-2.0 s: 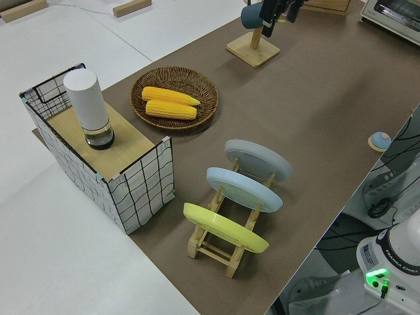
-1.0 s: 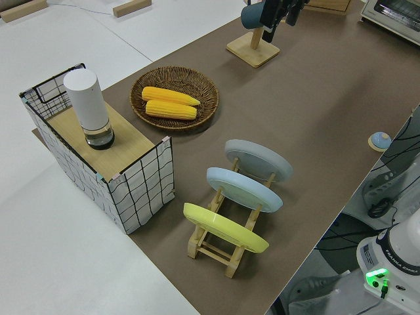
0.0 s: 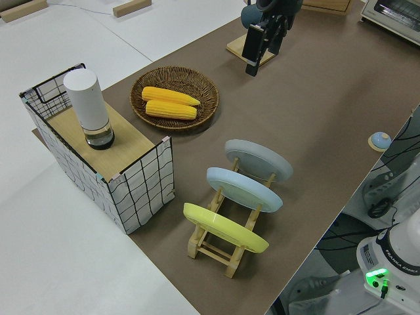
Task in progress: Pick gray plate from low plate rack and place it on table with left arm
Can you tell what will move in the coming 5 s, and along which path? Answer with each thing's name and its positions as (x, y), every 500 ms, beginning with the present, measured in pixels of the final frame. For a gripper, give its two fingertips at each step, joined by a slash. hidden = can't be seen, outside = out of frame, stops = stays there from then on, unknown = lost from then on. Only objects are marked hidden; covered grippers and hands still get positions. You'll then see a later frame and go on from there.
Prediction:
gray plate: (259, 161) (259, 161) (259, 161) (259, 161) (259, 161) (260, 159) (262, 155) (264, 148) (266, 142) (283, 120) (299, 99)
black robot gripper: (251, 74)/(274, 53) (249, 112)/(270, 90) (247, 139)/(268, 116) (245, 151)/(265, 128) (244, 163)/(263, 140) (247, 163)/(257, 151) (251, 157)/(254, 153) (253, 149)/(256, 145) (255, 141)/(258, 136) (268, 122)/(272, 117) (282, 102)/(286, 98)

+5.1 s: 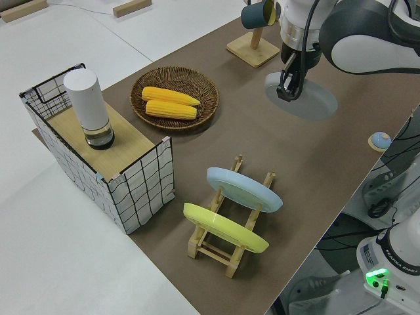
gray plate: (301, 96) hidden hidden hidden hidden hidden hidden (293, 135) stops
black robot gripper: (284, 100)/(287, 96) (288, 107)/(291, 103) (291, 113)/(294, 109) (292, 121)/(296, 118) (284, 133)/(288, 129) (275, 133)/(287, 124) (267, 132)/(287, 118) (260, 122)/(285, 104) (257, 93)/(284, 73) (259, 67)/(286, 48) (269, 48)/(296, 35)

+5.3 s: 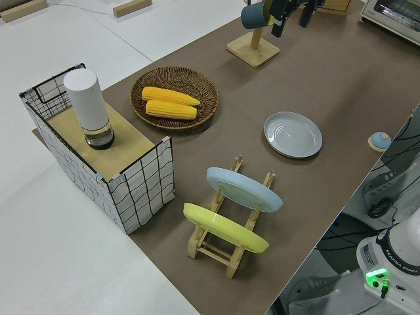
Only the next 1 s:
black robot gripper: (276, 36)/(303, 26) (272, 42)/(299, 31) (267, 47)/(294, 36)

